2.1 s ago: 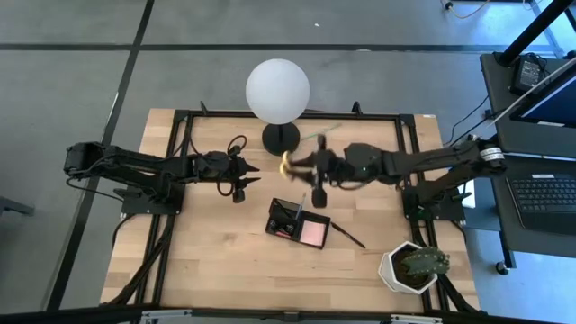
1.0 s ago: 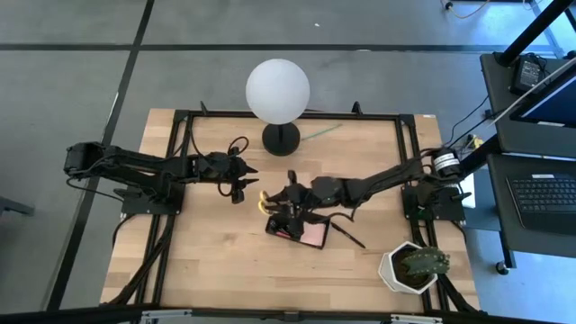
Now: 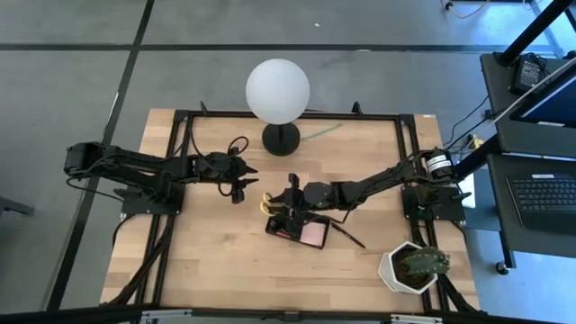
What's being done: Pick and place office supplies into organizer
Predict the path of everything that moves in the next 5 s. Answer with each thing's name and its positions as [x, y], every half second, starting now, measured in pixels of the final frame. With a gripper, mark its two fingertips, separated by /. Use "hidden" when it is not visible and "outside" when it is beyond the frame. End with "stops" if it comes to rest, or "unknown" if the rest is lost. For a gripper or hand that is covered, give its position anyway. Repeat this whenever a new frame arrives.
robot's right gripper: [268, 208]/[269, 203] [268, 210]/[269, 198] [285, 214]/[284, 202] [330, 216]/[335, 206] [332, 228]/[338, 219] [333, 231]/[337, 222] [336, 231]/[338, 226] [336, 230]/[337, 229] [340, 227]/[341, 226] [328, 211]/[328, 210] [278, 202]/[278, 201]

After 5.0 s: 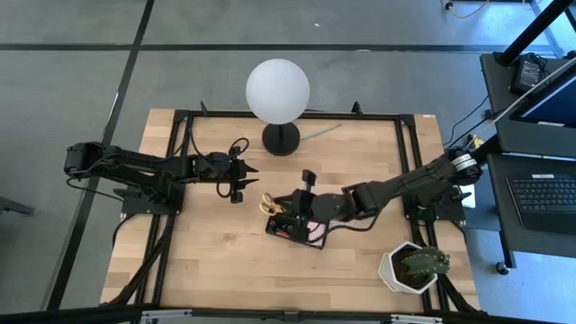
robot's right gripper: [278, 202]/[278, 201] [277, 195]/[277, 194] [278, 198]/[278, 197] [279, 204]/[280, 203] [281, 204]/[282, 203] [280, 206]/[282, 200] [295, 192]/[298, 183] [313, 157]/[317, 149] [324, 136]/[329, 129] [317, 132]/[321, 126] [326, 126]/[329, 119]

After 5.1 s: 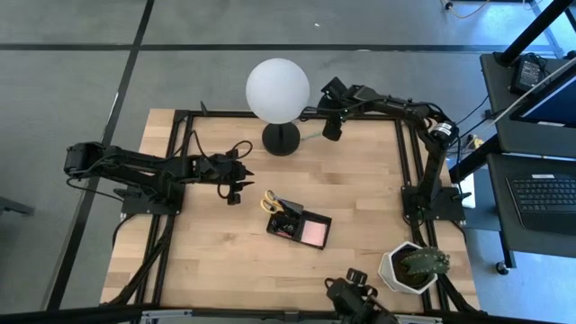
mint green pencil: [321, 132] [322, 132] [322, 132] [323, 135] [325, 138] [326, 142] [322, 157] [312, 173] [296, 185] [291, 181] [290, 180]
robot's left gripper: [254, 175]/[255, 182] [253, 176]/[254, 183] [253, 176]/[254, 183] [253, 176]/[254, 182] [254, 176]/[254, 182] [253, 176]/[253, 183] [252, 177]/[253, 183] [252, 177]/[253, 183] [256, 175]/[255, 183] [262, 178]/[262, 187] [266, 178]/[266, 186]
robot's right gripper: [328, 125]/[331, 118] [329, 131]/[331, 123] [329, 134]/[330, 127] [331, 138]/[332, 132] [331, 142]/[331, 142] [338, 160]/[338, 160] [338, 171]/[338, 171] [333, 184]/[333, 184] [307, 197]/[307, 197] [302, 187]/[302, 187] [298, 186]/[298, 186]

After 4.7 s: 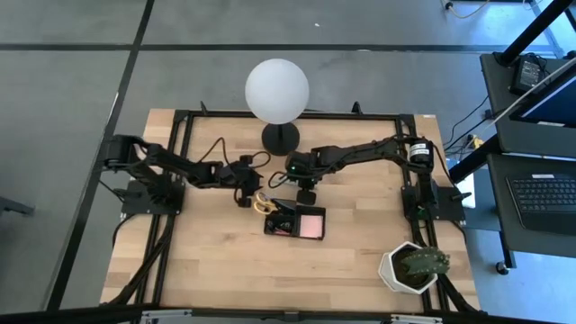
robot's right gripper: [301, 186]/[301, 186] [298, 187]/[298, 187] [298, 187]/[298, 187] [298, 187]/[298, 187] [299, 187]/[299, 186] [304, 182]/[305, 174] [307, 184]/[308, 175] [311, 186]/[312, 178] stops

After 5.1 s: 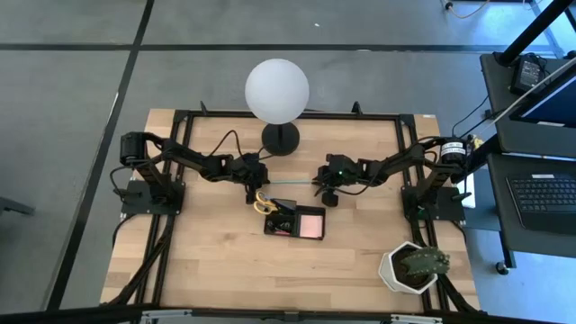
mint green pencil: [292, 181] [291, 176] [292, 170] [294, 163] [297, 162] [301, 179] [307, 194] [300, 205] [293, 207] [289, 209] [284, 212]
robot's left gripper: [266, 186]/[266, 186] [265, 183]/[264, 188] [242, 184]/[243, 191] [242, 186]/[242, 191] [245, 182]/[245, 188] [243, 182]/[242, 188] [234, 175]/[234, 181] stops
robot's right gripper: [312, 184]/[312, 182] [312, 181]/[312, 181] [309, 174]/[309, 174] [311, 163]/[311, 162] [319, 158]/[319, 157] [318, 172]/[318, 171] [321, 188]/[320, 187] [322, 193]/[321, 192] [311, 194]/[310, 194] [303, 194]/[302, 194] [295, 207]/[291, 206]

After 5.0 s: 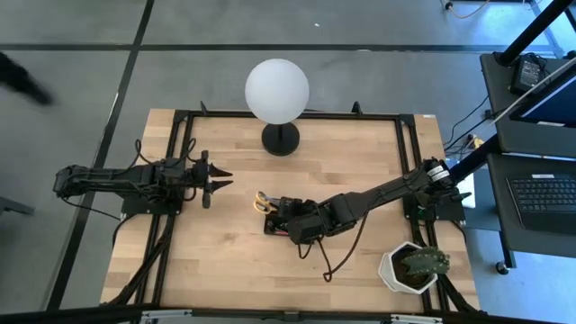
robot's left gripper: [233, 176]/[233, 182] [232, 177]/[233, 182] [232, 173]/[233, 178] [228, 168]/[230, 173] [221, 159]/[223, 165] [221, 158]/[223, 163] stops
robot's right gripper: [295, 207]/[291, 206] [290, 198]/[286, 196] [304, 179]/[303, 174] [324, 170]/[324, 165] [346, 163]/[347, 159] [357, 163]/[358, 159] [367, 155]/[369, 151] stops

